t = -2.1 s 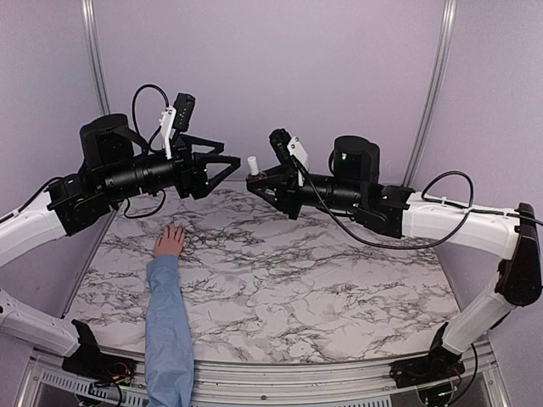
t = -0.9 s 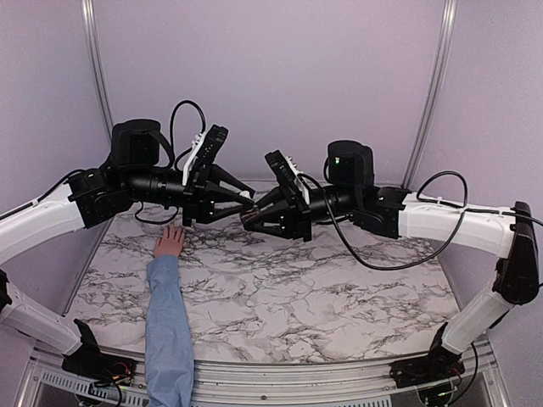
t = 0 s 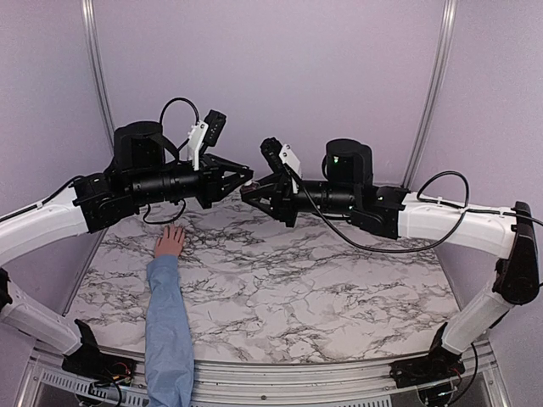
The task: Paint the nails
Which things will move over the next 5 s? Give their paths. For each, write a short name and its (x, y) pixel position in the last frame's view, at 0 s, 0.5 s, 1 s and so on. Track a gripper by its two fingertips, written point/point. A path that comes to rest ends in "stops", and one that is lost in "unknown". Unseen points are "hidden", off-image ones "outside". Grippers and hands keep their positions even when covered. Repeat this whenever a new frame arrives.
red nail polish bottle: (250, 190) (254, 186) (257, 183) (262, 178) (267, 173) (272, 168) (270, 181) (268, 192) (263, 202) (262, 206) (263, 208)
white nail polish brush cap: (248, 177) (249, 174) (252, 171) (256, 165) (262, 161) (268, 156) (268, 167) (267, 177) (260, 187) (257, 191) (258, 194)
robot's left gripper: (248, 171)/(250, 174) (248, 167)/(252, 169) (250, 165)/(255, 166) (248, 163)/(253, 163) (242, 169)/(255, 167) (223, 157)/(244, 156) (232, 157)/(241, 172) (250, 168)/(251, 182) (256, 175)/(258, 188) (257, 184)/(258, 195) (261, 189)/(261, 195)
robot's right gripper: (245, 195)/(248, 189) (248, 191)/(253, 185) (250, 186)/(255, 180) (250, 180)/(256, 176) (252, 175)/(258, 171) (265, 171)/(271, 167) (264, 186)/(265, 181) (264, 202)/(261, 196) (257, 213)/(254, 208) (257, 217)/(255, 212) (258, 219)/(255, 214)

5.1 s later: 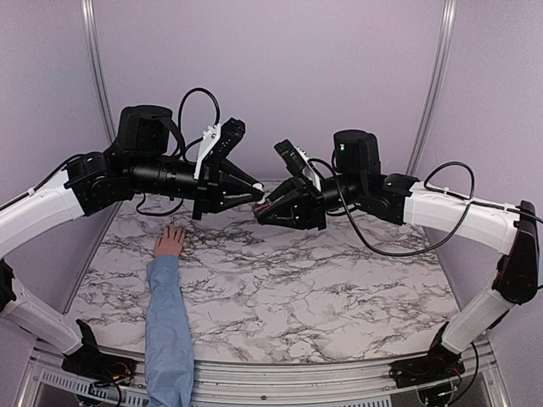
red nail polish bottle: (263, 209) (262, 187) (264, 177) (265, 175) (267, 173) (267, 173) stops
white nail polish brush cap: (259, 194) (259, 174) (260, 164) (259, 160) (259, 155) stops
robot's left gripper: (261, 189)/(262, 195) (260, 168)/(262, 171) (258, 159)/(262, 161) (255, 153)/(260, 155) (256, 151)/(261, 153) (257, 151)/(262, 153) (257, 151)/(261, 153) (254, 150)/(259, 152) stops
robot's right gripper: (258, 219)/(255, 214) (257, 193)/(258, 187) (258, 182)/(261, 177) (259, 179)/(263, 173) (261, 179)/(266, 174) (262, 179)/(266, 174) (262, 180)/(266, 174) (262, 180)/(266, 174) (263, 179)/(267, 173) (262, 181)/(266, 175) (262, 184)/(266, 177)

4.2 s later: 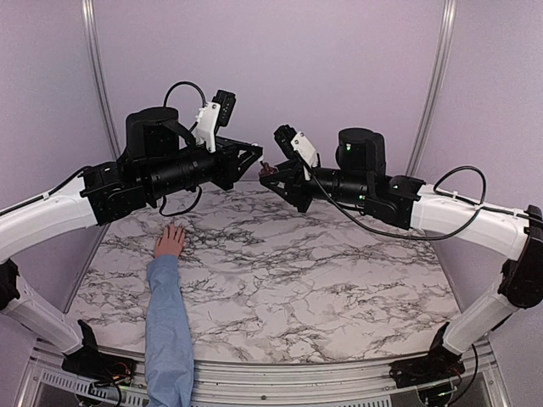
red nail polish bottle: (269, 173) (271, 173) (272, 174) (273, 175) (270, 178) (276, 178) (288, 169) (302, 163) (303, 160) (296, 161) (293, 160)
white nail polish brush cap: (258, 153) (257, 153) (257, 152) (253, 149) (234, 143) (197, 149) (161, 165) (171, 186) (177, 191) (166, 193) (169, 199)
robot's left gripper: (255, 149)/(260, 151) (254, 149)/(259, 150) (253, 147)/(258, 148) (249, 144)/(254, 145) (237, 135)/(241, 135) (191, 140)/(196, 139) (157, 161)/(161, 160) (167, 183)/(171, 183) (177, 189)/(180, 189) (165, 189)/(168, 189) (167, 196)/(170, 196)
robot's right gripper: (262, 180)/(267, 174) (262, 183)/(266, 177) (262, 183)/(266, 177) (268, 181)/(272, 176) (264, 186)/(268, 181) (268, 191)/(271, 185) (282, 176)/(286, 171) (295, 170)/(299, 167) (297, 166)/(300, 163) (290, 168)/(294, 165) (288, 165)/(292, 162)

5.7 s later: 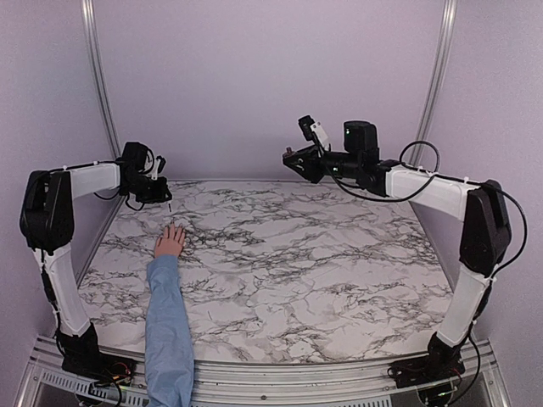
robot's left gripper: (166, 197)/(169, 197) (167, 205)/(170, 204) (167, 205)/(170, 204) (166, 203)/(169, 203) (165, 205)/(169, 205) (164, 200)/(167, 200) (165, 199)/(168, 199) (162, 199)/(165, 199) (163, 205)/(166, 205) (166, 206)/(169, 206) (166, 209)/(169, 209)

